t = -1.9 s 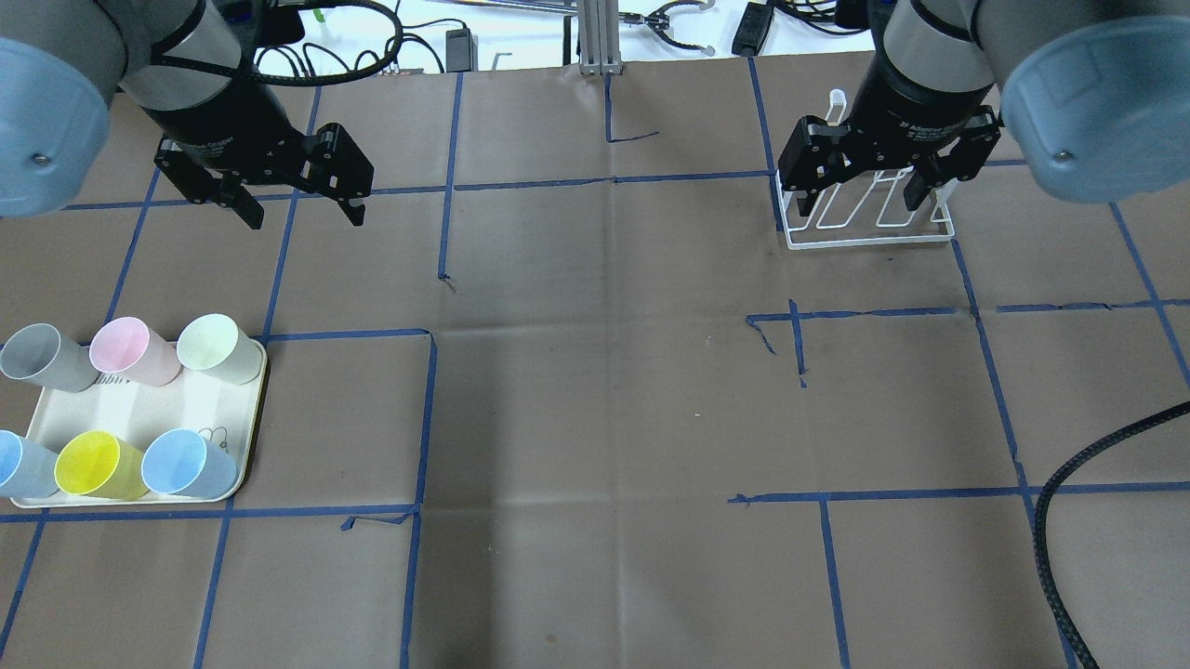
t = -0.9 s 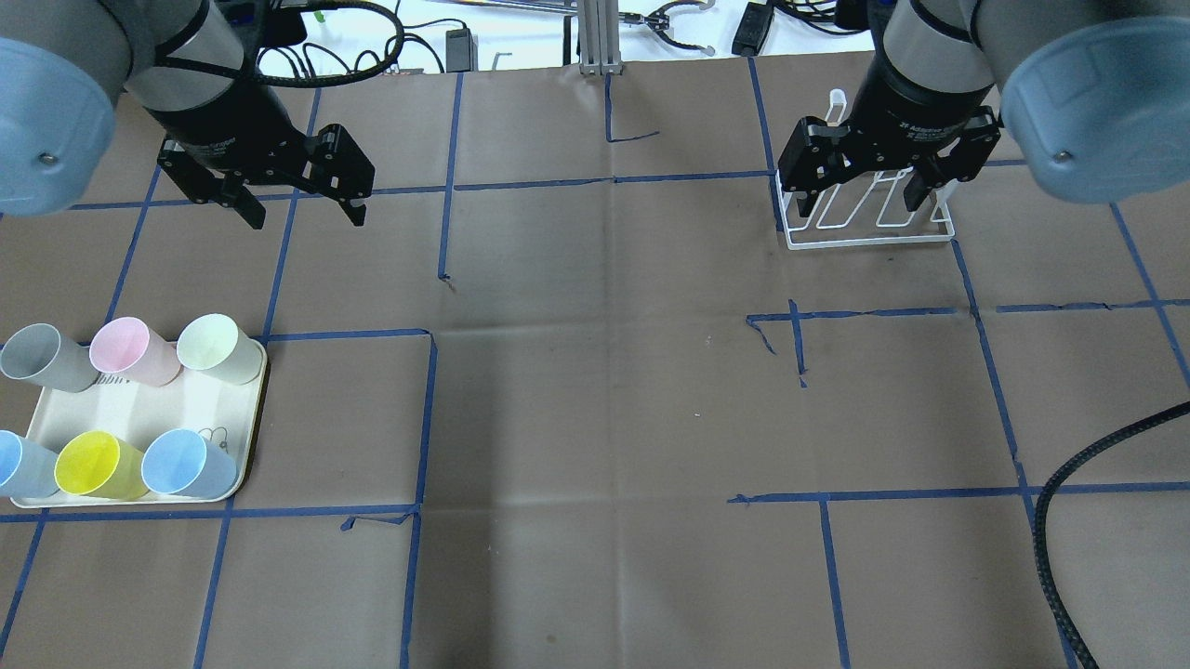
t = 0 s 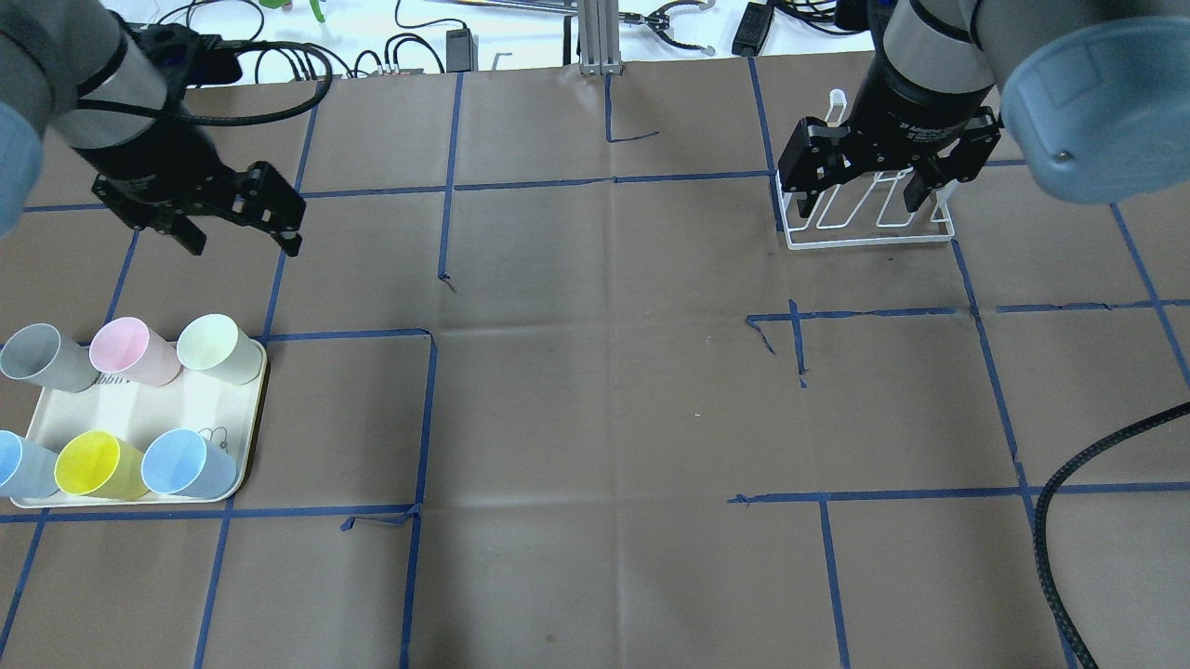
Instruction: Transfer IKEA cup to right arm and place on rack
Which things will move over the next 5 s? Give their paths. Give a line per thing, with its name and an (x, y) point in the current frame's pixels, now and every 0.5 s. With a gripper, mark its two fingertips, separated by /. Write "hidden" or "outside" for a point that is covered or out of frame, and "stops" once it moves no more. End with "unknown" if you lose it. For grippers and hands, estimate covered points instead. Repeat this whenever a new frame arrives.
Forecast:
pale white cup: (219, 349) (219, 349) (219, 349) (219, 349) (219, 349) (219, 349) (214, 351) (172, 319) (136, 281) (171, 221) (275, 144)
robot's left gripper: (206, 248)/(294, 249) (89, 281)/(171, 278) (146, 329)/(220, 326) (191, 358)/(258, 355) (197, 354)/(263, 352) (204, 352)/(258, 350) (223, 342)/(230, 342) (192, 310)/(193, 310) (149, 251)/(151, 251) (219, 172)/(221, 172) (305, 95)/(307, 95)
robot's right gripper: (805, 210)/(901, 206) (805, 210)/(901, 206) (805, 211)/(901, 207) (805, 213)/(901, 209) (805, 213)/(901, 209) (803, 235)/(897, 231) (803, 242)/(897, 238) (801, 235)/(894, 232) (762, 185)/(851, 194) (707, 132)/(780, 182) (675, 82)/(722, 161)

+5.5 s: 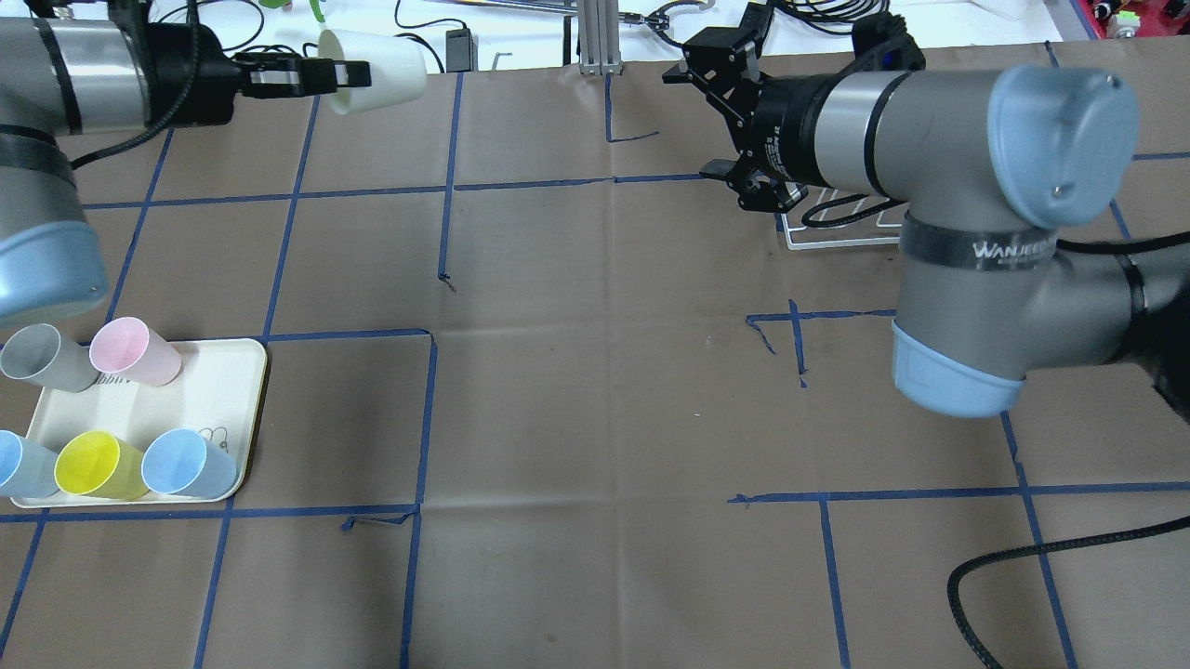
pale white cup: (374, 71) (451, 100) (529, 129) (554, 138) stops
robot's left gripper: (433, 84)/(434, 85) (511, 147)/(512, 148) (538, 156)/(540, 156) (556, 157)/(558, 158) (557, 157)/(558, 158) (557, 157)/(558, 158) (557, 156)/(558, 157) (557, 156)/(558, 157) (556, 155)/(558, 156) (554, 149)/(558, 151) (537, 141)/(565, 156)
robot's right gripper: (675, 87)/(700, 173) (684, 101)/(698, 187) (686, 95)/(686, 187) (638, 122)/(642, 211) (604, 108)/(612, 195) (584, 86)/(594, 174) (568, 81)/(580, 167) (561, 87)/(573, 171) (554, 99)/(564, 161) stops

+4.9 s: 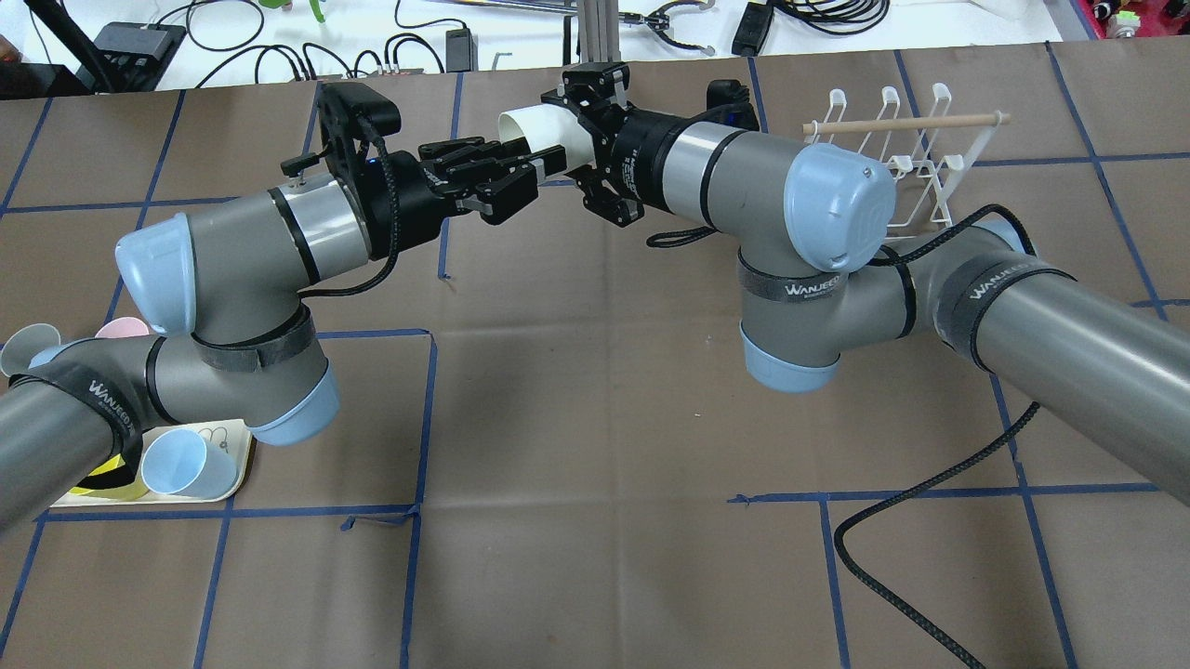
pale white cup: (550, 141) (556, 137) (604, 115) (698, 90) (810, 68) (879, 34) (865, 32) (837, 36) (827, 62) (826, 101) (826, 118)
robot's left gripper: (542, 143)/(565, 155) (488, 125)/(536, 147) (400, 111)/(455, 129) (346, 114)/(409, 113) (352, 133)/(425, 120) (323, 183)/(409, 171) (279, 203)/(373, 197) (239, 210)/(332, 206) (145, 291)/(234, 289) (104, 385)/(185, 386) (118, 432)/(197, 433)
robot's right gripper: (550, 99)/(560, 160) (551, 97)/(562, 159) (599, 65)/(612, 125) (688, 47)/(721, 86) (784, 38)/(833, 45) outside outside (816, 6)/(866, 5) (808, 35)/(857, 34) (808, 68)/(856, 68) (802, 70)/(868, 71)

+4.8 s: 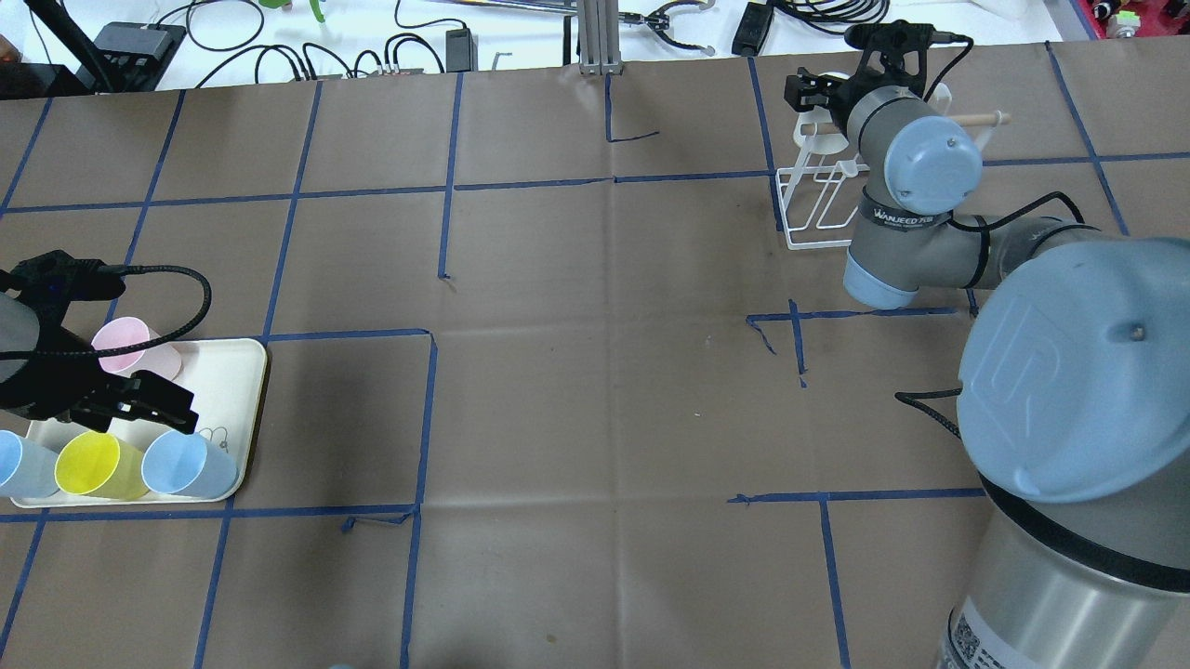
light blue cup: (188, 465) (188, 465) (188, 465) (187, 465) (184, 466) (167, 446) (128, 393) (91, 337) (70, 242) (180, 107) (303, 37)
robot's left gripper: (111, 420)/(191, 421) (128, 437)/(205, 438) (152, 452)/(224, 452) (167, 456)/(235, 456) (166, 466)/(228, 466) (188, 471)/(196, 471) (170, 418)/(172, 418) (96, 320)/(99, 320) (105, 199)/(107, 199) (191, 91)/(192, 90) (300, 44)/(301, 44)
robot's right gripper: (808, 73)/(858, 73) (805, 55)/(873, 55) outside outside outside outside/(713, 50) (646, 44)/(675, 125) (640, 45)/(662, 130) (643, 53)/(663, 137) stops

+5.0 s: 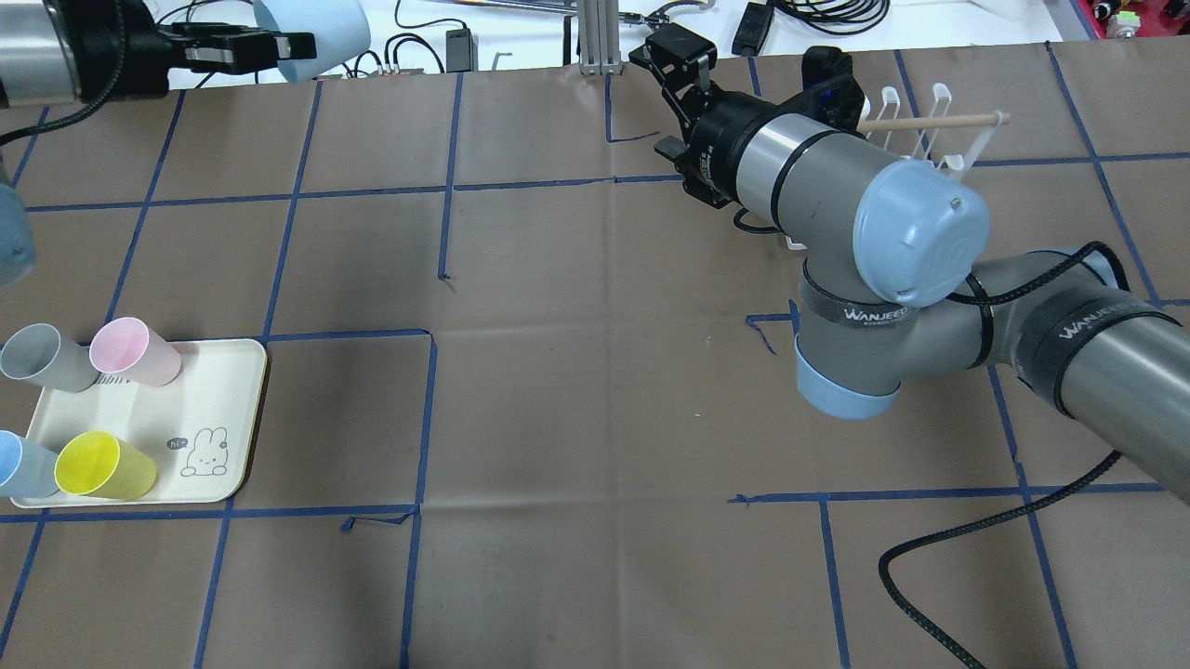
light blue cup: (312, 32) (381, 63) (439, 86) (468, 87) (497, 89) (508, 89) stops
robot's left gripper: (309, 44)/(310, 44) (402, 91)/(403, 91) (449, 114)/(450, 115) (483, 110)/(484, 111) (506, 113)/(507, 114) stops
robot's right gripper: (641, 55)/(661, 138) (643, 56)/(657, 143) (643, 59)/(653, 147) (645, 61)/(655, 148) (641, 67)/(651, 154) (593, 76)/(607, 164) (542, 54)/(557, 143) (527, 42)/(542, 130) (522, 39)/(538, 126) (517, 38)/(533, 124) (507, 54)/(520, 119)

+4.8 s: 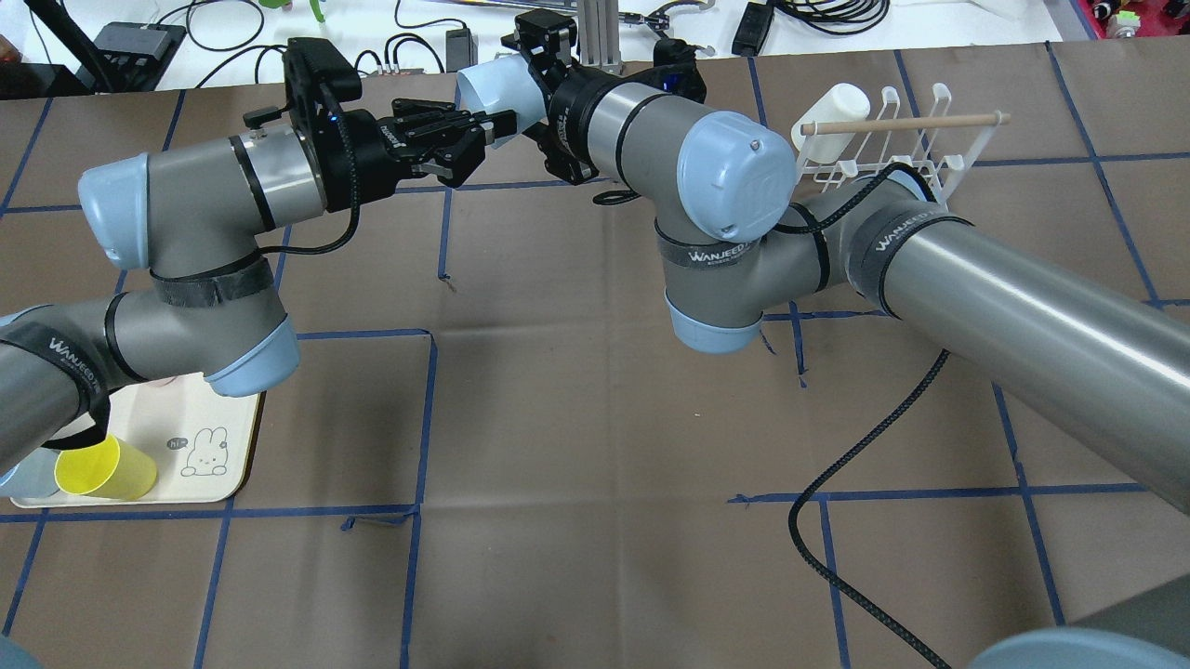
light blue cup: (506, 95) (504, 99) (504, 100) (505, 99) (565, 68) (621, 50) (725, 35) (830, 19) (933, 16) (960, 32) (960, 45)
robot's left gripper: (513, 117)/(514, 118) (512, 115)/(514, 117) (503, 106)/(520, 118) (446, 87)/(490, 118) (374, 78)/(421, 106) (340, 31)/(399, 43) (328, 34)/(401, 34) (311, 128)/(391, 123) (263, 204)/(353, 201) stops
robot's right gripper: (509, 45)/(525, 124) (506, 56)/(519, 120) (505, 57)/(518, 120) (506, 55)/(519, 118) (560, 29)/(571, 92) (624, 5)/(648, 57) outside/(753, 24) outside outside (935, 13)/(986, 1) (929, 40)/(979, 27)

